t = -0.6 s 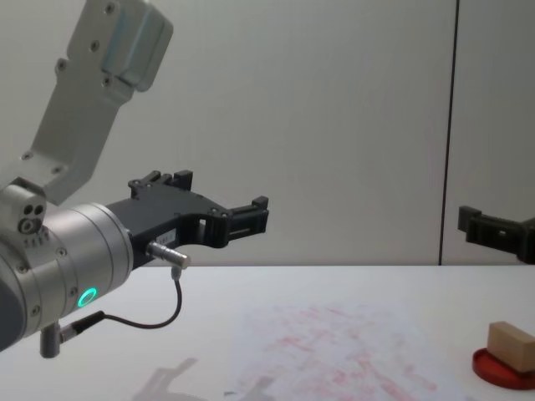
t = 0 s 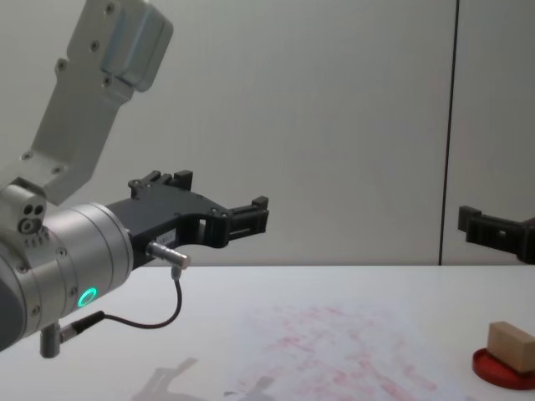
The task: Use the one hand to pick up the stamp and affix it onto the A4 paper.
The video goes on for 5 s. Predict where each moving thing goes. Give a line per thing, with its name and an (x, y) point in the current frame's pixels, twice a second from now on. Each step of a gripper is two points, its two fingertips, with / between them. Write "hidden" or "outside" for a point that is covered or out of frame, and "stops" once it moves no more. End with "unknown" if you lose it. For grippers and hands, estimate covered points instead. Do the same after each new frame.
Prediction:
wooden block stamp: (512, 347) (512, 347) (512, 347) (512, 347) (512, 347) (511, 347) (505, 338) (478, 297) (423, 291) (401, 329) (393, 361)
robot's right gripper: (459, 218)/(533, 205) (466, 232)/outside (473, 281)/outside (476, 325)/outside (483, 336)/(529, 321) (495, 341)/(514, 335) (492, 337)/(506, 333) (462, 293)/(475, 287) (409, 287)/(420, 280) (384, 329)/(394, 320) (378, 362)/(388, 353)

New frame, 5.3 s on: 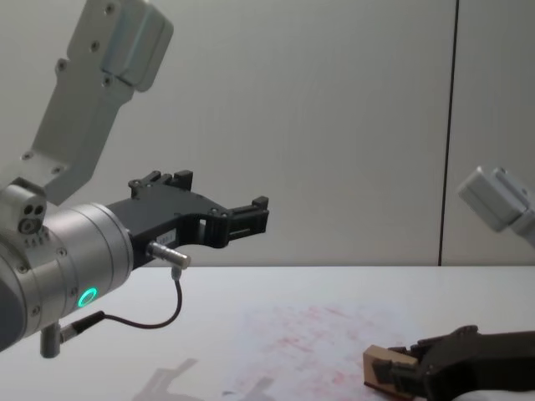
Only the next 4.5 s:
wooden block stamp: (390, 373) (395, 356) (400, 340) (434, 341) (467, 342) (488, 345) (491, 351) (490, 357) (486, 358) (486, 358)
round red ink pad: (507, 368) (507, 368) (507, 368) (506, 369) (506, 369) (505, 370) (502, 372) (498, 376) (494, 378) (494, 378)
robot's right gripper: (376, 374)/(385, 365) (373, 380)/(383, 371) (385, 340)/(395, 331) (419, 327)/(429, 319) (453, 341)/(464, 333) (477, 346)/(489, 339) (483, 357)/(495, 350) (469, 370)/(503, 350) (458, 336)/(511, 306) (453, 300)/(508, 271)

